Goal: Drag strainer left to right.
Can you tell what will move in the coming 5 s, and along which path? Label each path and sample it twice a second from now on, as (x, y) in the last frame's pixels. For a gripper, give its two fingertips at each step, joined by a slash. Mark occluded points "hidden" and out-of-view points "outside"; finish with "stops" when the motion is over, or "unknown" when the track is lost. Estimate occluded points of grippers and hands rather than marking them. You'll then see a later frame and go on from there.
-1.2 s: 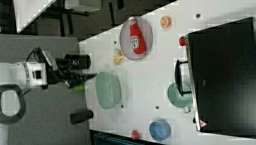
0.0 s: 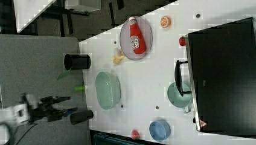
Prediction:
green oval strainer: (108, 91) (108, 91) (108, 91) (108, 91) (110, 90) (114, 89) (119, 87) (125, 86) (133, 85) (142, 85) (150, 84)
black robot gripper: (70, 98)/(78, 109) (87, 95)/(92, 107) (100, 91)/(103, 105) (110, 86)/(112, 101) (113, 83)/(115, 99) (116, 81)/(119, 97) (123, 79)/(126, 96) (129, 77)/(132, 95) (139, 77)/(141, 95) (148, 76)/(150, 95) (158, 75)/(159, 95)

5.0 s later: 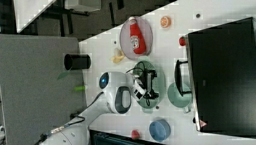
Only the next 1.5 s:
green oval strainer: (149, 85) (154, 84) stops
black robot gripper: (157, 75)/(159, 95) (165, 75)/(166, 97) (132, 77)/(136, 97) (100, 78)/(107, 97)

